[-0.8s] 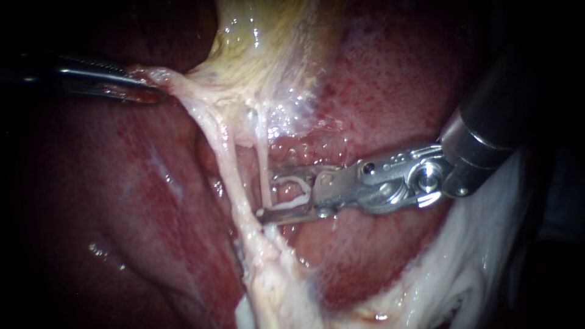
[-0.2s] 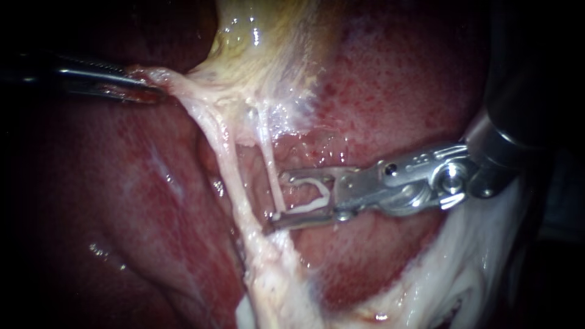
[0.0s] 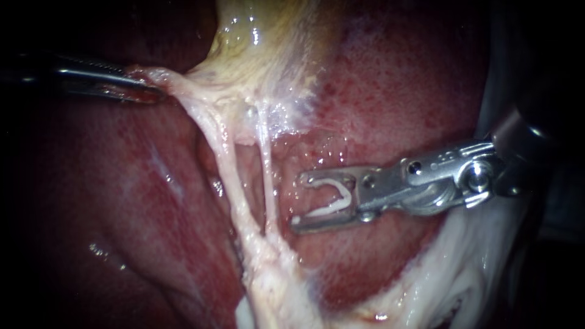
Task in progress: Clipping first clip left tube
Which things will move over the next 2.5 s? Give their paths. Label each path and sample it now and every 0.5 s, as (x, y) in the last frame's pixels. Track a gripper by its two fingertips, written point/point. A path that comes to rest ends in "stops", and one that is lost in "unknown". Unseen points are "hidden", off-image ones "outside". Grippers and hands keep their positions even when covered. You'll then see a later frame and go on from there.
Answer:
white surgical clip: (326, 198) (310, 228) (287, 237) (264, 246) (243, 254) (234, 259)
right gripper: (301, 177)/(292, 225) (278, 207)/(273, 261) (254, 218)/(251, 269) (231, 228)/(228, 277) (210, 237)/(208, 284) (197, 243)/(197, 290)

